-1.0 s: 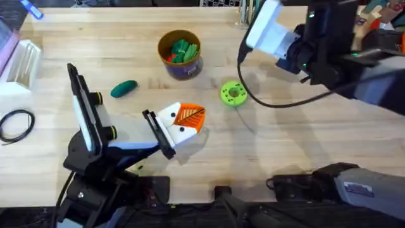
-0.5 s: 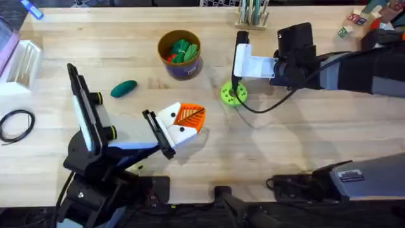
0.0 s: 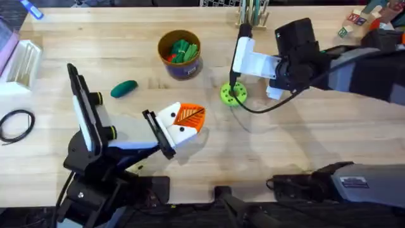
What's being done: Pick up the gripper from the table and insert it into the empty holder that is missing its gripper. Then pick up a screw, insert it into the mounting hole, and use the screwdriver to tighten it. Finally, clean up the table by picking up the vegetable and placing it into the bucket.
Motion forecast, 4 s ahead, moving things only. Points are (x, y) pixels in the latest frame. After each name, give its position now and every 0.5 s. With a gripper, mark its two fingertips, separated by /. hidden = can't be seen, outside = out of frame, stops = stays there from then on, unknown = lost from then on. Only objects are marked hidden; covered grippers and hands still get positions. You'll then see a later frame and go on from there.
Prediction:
green toy cucumber: (124, 89) (124, 89) hidden hidden hidden (124, 89) (134, 66) (147, 38) (158, 15)
left gripper: (204, 108)/(205, 110) (194, 94)/(216, 126) (145, 72)/(184, 84) (127, 63)/(151, 90) (125, 72)/(141, 92) (123, 81)/(131, 94) (134, 61)/(140, 72) (147, 33)/(154, 44) (158, 11)/(165, 22)
right gripper: (281, 47)/(274, 84) (294, 46)/(273, 77) (276, 58)/(267, 64) (276, 58)/(267, 64) (272, 61)/(265, 66) (269, 64)/(264, 68) stops

